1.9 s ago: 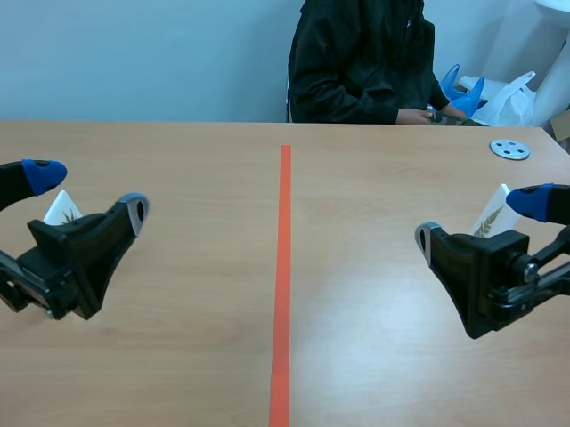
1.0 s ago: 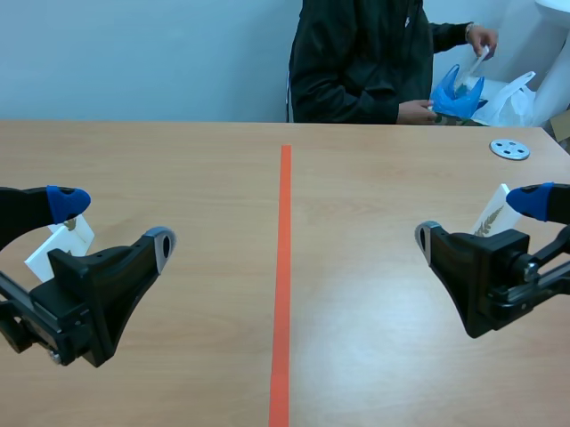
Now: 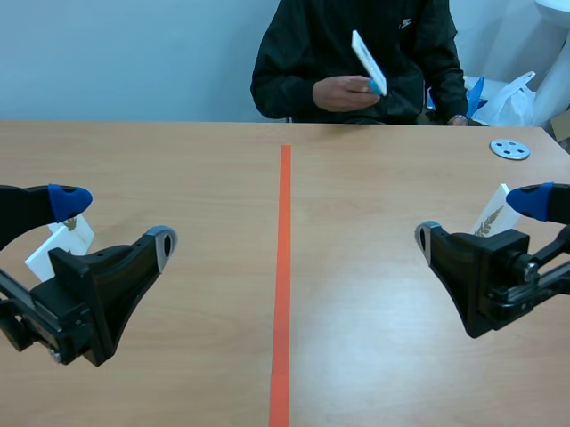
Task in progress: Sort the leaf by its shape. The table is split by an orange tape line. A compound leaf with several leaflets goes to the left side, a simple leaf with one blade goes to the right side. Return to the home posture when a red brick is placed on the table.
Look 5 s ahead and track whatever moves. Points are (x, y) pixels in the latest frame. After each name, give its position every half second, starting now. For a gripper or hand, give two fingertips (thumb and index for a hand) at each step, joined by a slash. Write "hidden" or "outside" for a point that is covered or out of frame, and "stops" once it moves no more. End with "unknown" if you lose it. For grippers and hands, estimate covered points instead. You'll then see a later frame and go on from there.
tall white card with a grass spike picture: (370, 64) (283, 213) (288, 289) (288, 291) (288, 291) (288, 291) (288, 291) (288, 291) (288, 291) (288, 291) (294, 288)
hand on the left: (373, 83)/(379, 96) (306, 233)/(280, 258) (305, 292)/(272, 302) (395, 131)/(379, 159) (406, 124)/(394, 146) (417, 117)/(409, 133) (428, 109)/(425, 120) stops
hand on the right: (451, 126)/(460, 130) outside outside outside outside outside (421, 112)/(419, 124) stops
robot's left gripper: (82, 198)/(159, 227) (82, 198)/(158, 228) (82, 198)/(158, 228) (94, 201)/(167, 236) (114, 220)/(182, 275) (148, 265)/(203, 316) (205, 266)/(251, 320) (241, 264)/(280, 321) (271, 265)/(310, 323) (279, 273)/(305, 311) (290, 290)/(292, 292)

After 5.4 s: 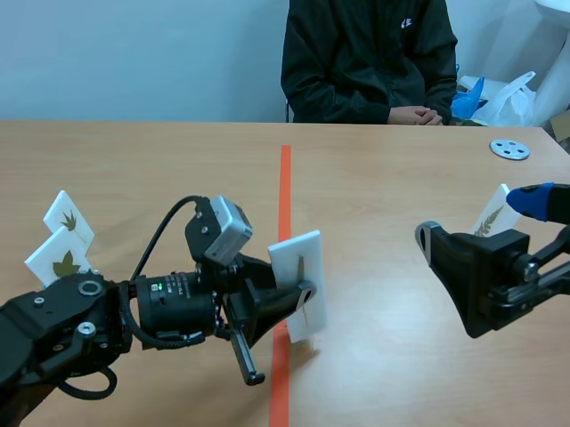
tall white card with a grass spike picture: (298, 286) (211, 271) (123, 257) (49, 251) (34, 278) (24, 295) stops
small white card with a round leaf picture: hidden hidden hidden hidden hidden hidden (463, 65) (415, 74) (360, 106) (302, 186) (286, 265)
hand on the left: (428, 109)/(425, 120) (429, 109)/(428, 121) (430, 109)/(432, 121) (432, 110)/(435, 122) (434, 113)/(437, 123) (437, 110)/(440, 121) (430, 95)/(437, 106) (411, 85)/(420, 93) (360, 123)/(361, 133) (301, 196)/(285, 209) (300, 258)/(263, 263)
hand on the right: (421, 112)/(419, 124) (451, 94)/(454, 101) (480, 76)/(489, 78) (499, 67)/(512, 66) (473, 98)/(484, 99) (469, 91)/(479, 94) (468, 59)/(473, 64) (444, 92)/(443, 99) (451, 125)/(458, 129) outside outside
robot's left gripper: (306, 276)/(306, 277) (220, 214)/(221, 215) (102, 231)/(103, 232) (46, 261)/(48, 261) (32, 274)/(33, 273) (17, 287)/(23, 286) outside/(19, 239) outside/(32, 152) (40, 189)/(116, 220) (105, 215)/(189, 251) (112, 217)/(197, 253)

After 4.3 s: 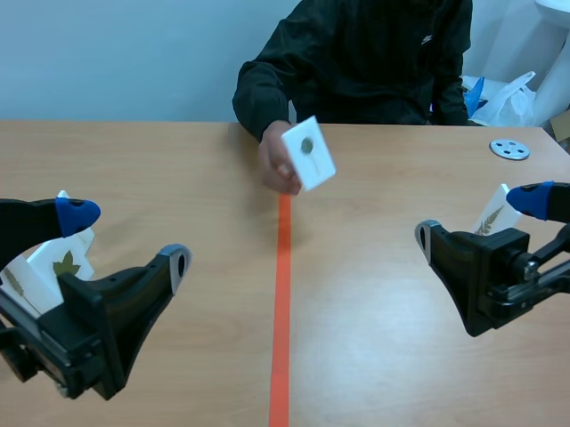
small white card with a round leaf picture: (308, 154) (292, 233) (280, 297) (280, 297) (280, 297) (280, 297) (280, 297) (280, 297) (281, 299) (285, 301) (269, 300)
hand on the left: (301, 172)/(294, 187) (301, 233)/(272, 241) (307, 268)/(261, 272) (397, 125)/(393, 136) (423, 101)/(428, 114) (429, 111)/(431, 124) stops
hand on the right: outside outside outside (432, 109)/(432, 125) (429, 114)/(432, 125) (426, 119)/(433, 125) stops
robot's left gripper: (91, 214)/(173, 247) (112, 217)/(197, 253) (113, 218)/(197, 254) (113, 230)/(196, 268) (173, 267)/(243, 308) (202, 274)/(258, 321) (234, 266)/(282, 313) (251, 269)/(292, 320) (274, 295)/(297, 328) (283, 307)/(288, 313) (299, 285)/(300, 286)

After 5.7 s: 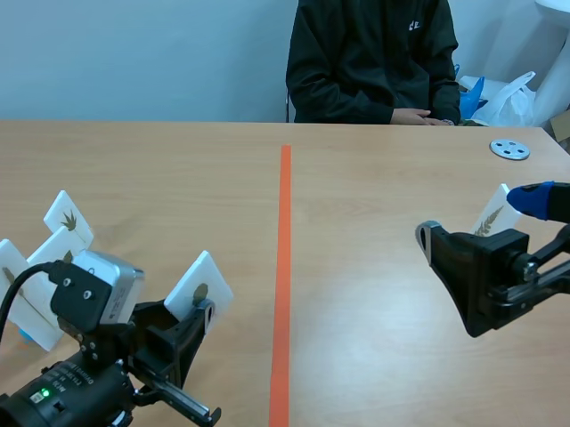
small white card with a round leaf picture: (199, 294) (126, 284) (92, 319) (76, 331) (71, 336) (66, 337) (73, 338) stops
large white card with a branched leaf picture: hidden hidden hidden hidden hidden hidden hidden (443, 80) (447, 31) (405, 48) (337, 97)
hand on the left: (429, 111)/(431, 124) (429, 111)/(431, 124) (429, 111)/(431, 124) (430, 110)/(432, 123) (433, 112)/(436, 124) (438, 116)/(437, 124) (437, 115)/(438, 123) (436, 101)/(441, 111) (423, 56)/(441, 66) (384, 64)/(401, 78) (329, 119)/(330, 139)
hand on the right: (426, 119)/(433, 125) (426, 119)/(433, 125) (426, 119)/(433, 125) (437, 109)/(449, 117) (476, 84)/(487, 86) outside outside (447, 68)/(450, 66) (464, 17)/(457, 32) (438, 52)/(436, 60) (456, 124)/(466, 128)
robot's left gripper: (200, 302)/(201, 302) (124, 296)/(125, 296) (81, 325)/(83, 326) (74, 341)/(76, 341) (62, 346)/(84, 344) (58, 349)/(87, 345) (51, 323)/(81, 320) outside/(27, 282) (8, 147)/(82, 157) (43, 175)/(143, 205) (89, 232)/(173, 251)

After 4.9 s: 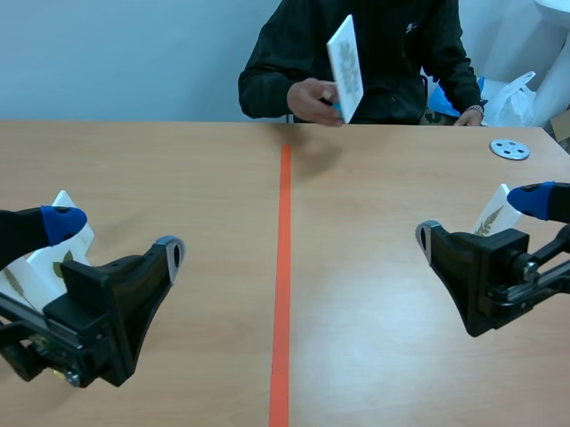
large white card with a branched leaf picture: (346, 69) (304, 207) (289, 262) (291, 262) (293, 263) (294, 263) (294, 263) (289, 265) (287, 268) (309, 230) (380, 185)
hand on the left: (333, 95)/(341, 116) (310, 217)/(283, 231) (326, 235)/(294, 247) (367, 184)/(350, 195) (408, 133)/(406, 144) (425, 113)/(428, 124) (425, 113)/(428, 124) (425, 113)/(428, 124) (425, 113)/(428, 124) (425, 113)/(428, 124) outside
hand on the right: (456, 124)/(466, 128) outside outside outside (415, 112)/(427, 123) stops
robot's left gripper: (78, 220)/(166, 241) (123, 241)/(202, 260) (122, 244)/(200, 273) (122, 238)/(200, 267) stops
robot's right gripper: (424, 236)/(507, 203) (424, 235)/(507, 203) (424, 236)/(507, 203) (425, 250)/(504, 211) (395, 245)/(460, 192) (343, 286)/(393, 234) (278, 303)/(323, 251) (268, 298)/(295, 265) (279, 281)/(284, 275) (297, 252)/(300, 248) (358, 182)/(362, 180)

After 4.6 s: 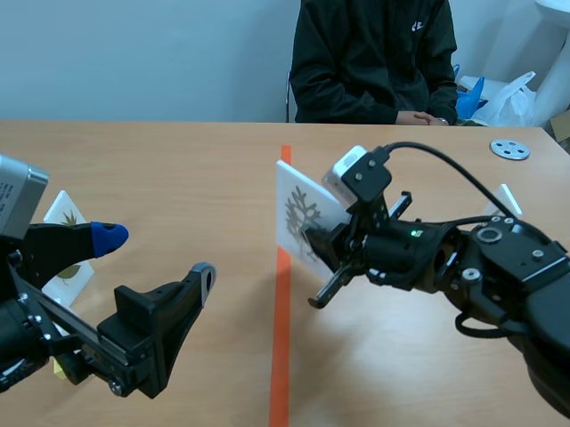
large white card with a branched leaf picture: (314, 221) (396, 176) (458, 201) (498, 223) (500, 230) (492, 245) stops
red and green toy brick stack: hidden hidden hidden hidden hidden hidden (457, 60) (418, 82) (342, 86) (283, 240) (276, 281)
hand on the left: (425, 113)/(428, 124) outside (425, 112)/(429, 122) (427, 114)/(430, 123) (432, 117)/(434, 124) (432, 119)/(434, 125) (439, 90)/(439, 101) (420, 84)/(410, 100) (329, 95)/(338, 113) (294, 233)/(255, 248) (313, 235)/(269, 251)
hand on the right: (415, 114)/(427, 123) (415, 114)/(427, 123) (416, 112)/(429, 123) (492, 74)/(503, 72) outside outside (451, 53)/(473, 61) (411, 72)/(434, 89) (423, 99)/(417, 114) outside outside
robot's right gripper: (306, 230)/(309, 227) (378, 181)/(382, 178) (445, 218)/(450, 216) (486, 234)/(491, 233) (484, 237)/(489, 237) (480, 241)/(491, 240) (482, 236)/(504, 234) (508, 141)/(564, 139) (489, 151)/(568, 128) (483, 176)/(559, 151) (483, 180)/(558, 155)

